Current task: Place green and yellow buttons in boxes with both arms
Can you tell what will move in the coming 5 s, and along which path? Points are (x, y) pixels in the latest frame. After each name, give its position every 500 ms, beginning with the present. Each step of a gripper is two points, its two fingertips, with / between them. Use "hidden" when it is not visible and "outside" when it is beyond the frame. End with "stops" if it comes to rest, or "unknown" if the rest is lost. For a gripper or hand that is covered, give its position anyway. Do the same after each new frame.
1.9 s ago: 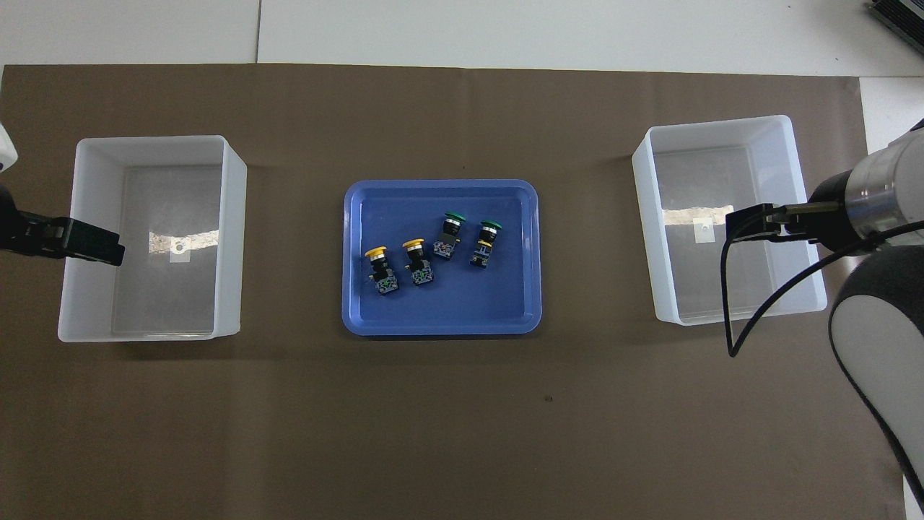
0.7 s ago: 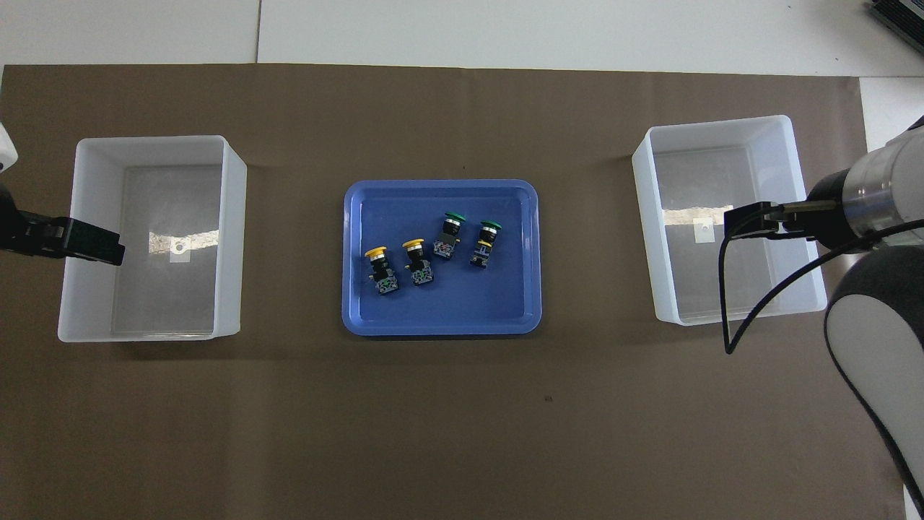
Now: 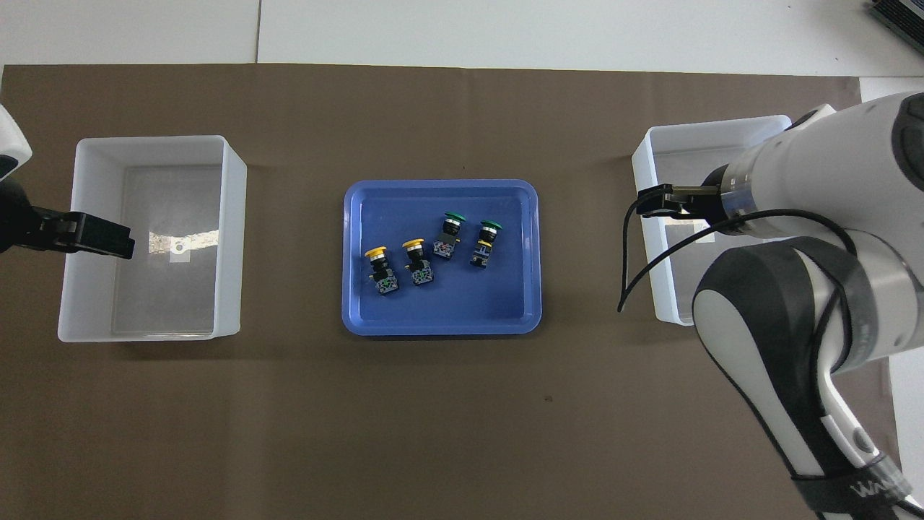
green-capped button: (485, 243) (485, 243) (485, 243) hidden hidden (524, 215) (641, 205) hidden (732, 187) (735, 166) (734, 162)
robot's left gripper: (123, 248)/(40, 242) (145, 243)/(63, 241) (147, 238)/(66, 238) (157, 237)/(76, 239) (156, 238)/(75, 240) (191, 227)/(114, 234) (302, 225)/(241, 244) (373, 231)/(322, 254) (398, 246)/(352, 269) (400, 252)/(354, 274) (397, 260)/(359, 278)
robot's right gripper: (718, 216)/(652, 211) (602, 222)/(544, 211) (533, 238)/(482, 226) (504, 240)/(462, 231) (491, 239)/(475, 236) (541, 213)/(523, 209) (650, 193)/(629, 192) (720, 196)/(699, 197) (740, 184)/(720, 185) (748, 159)/(729, 161) (740, 153)/(723, 155)

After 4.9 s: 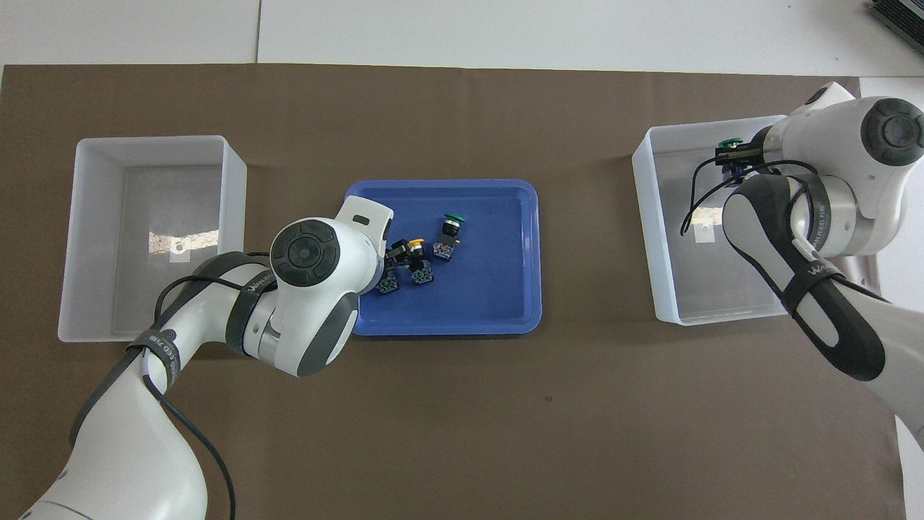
green-capped button: (449, 235) (449, 235) (449, 235) (449, 235) (449, 235) (449, 235) hidden hidden hidden (502, 211) (594, 201)
yellow-capped button: (381, 270) (381, 270) (371, 264) (313, 241) (188, 226) (141, 241) (166, 257) (170, 259) (172, 260) hidden (172, 260)
robot's left gripper: (398, 258)/(358, 277) (399, 266)/(365, 281) (391, 267)/(370, 277) (329, 240)/(302, 252) (183, 225)/(154, 234) (142, 245)/(116, 249) (179, 259)/(155, 262) (188, 249)/(136, 255) (147, 219)/(85, 226) (244, 216)/(182, 231) (363, 238)/(309, 256)
robot's right gripper: (741, 155)/(723, 157) (744, 149)/(717, 151) (775, 138)/(719, 142) (770, 150)/(707, 150) (661, 174)/(603, 162) (564, 189)/(511, 174) (488, 207)/(438, 190) (481, 221)/(434, 204) (471, 236)/(439, 226) (484, 220)/(467, 215) (626, 192)/(606, 189)

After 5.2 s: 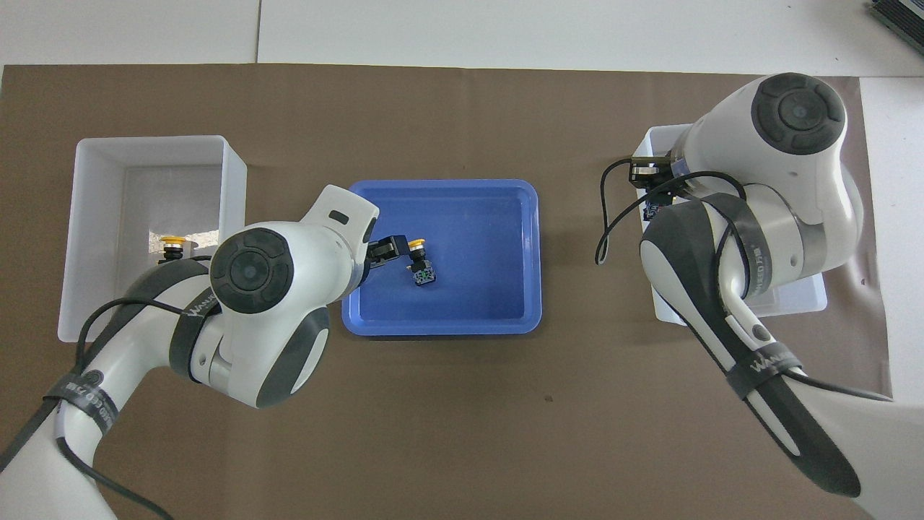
green-capped button: (657, 195) (720, 180) (716, 170) (714, 161) stops
yellow-capped button: (417, 261) hidden hidden hidden hidden (226, 200) (169, 214) (191, 231) (202, 240) stops
robot's left gripper: (394, 249)/(341, 267) (436, 250)/(389, 269) (444, 260)/(398, 277) (427, 255)/(405, 263) (356, 214)/(331, 226) (234, 196)/(208, 208) (177, 220)/(151, 229) (208, 238)/(184, 244) (206, 232)/(155, 245) (166, 227)/(103, 234) (175, 251)/(105, 240)
robot's right gripper: (675, 187)/(654, 186) (729, 171)/(709, 171) (733, 162)/(714, 163) (724, 150)/(707, 151) (733, 142)/(701, 143) (748, 135)/(695, 137) (767, 155)/(704, 158) (808, 208)/(734, 211) (820, 223)/(743, 224) (833, 222)/(754, 223) (835, 222)/(757, 223)

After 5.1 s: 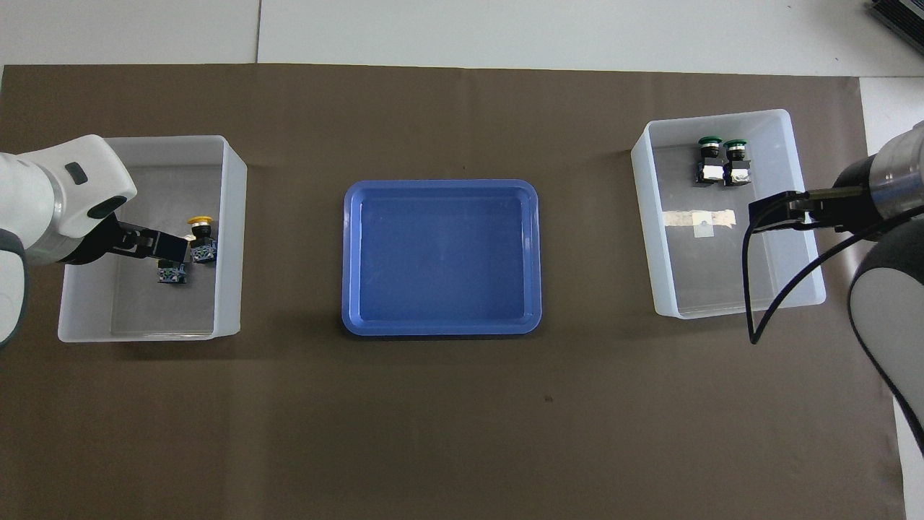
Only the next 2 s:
robot's left gripper: (174, 250)/(104, 238) (144, 240)/(65, 229) (137, 236)/(57, 230) (133, 239)/(53, 234) (123, 238)/(41, 233)

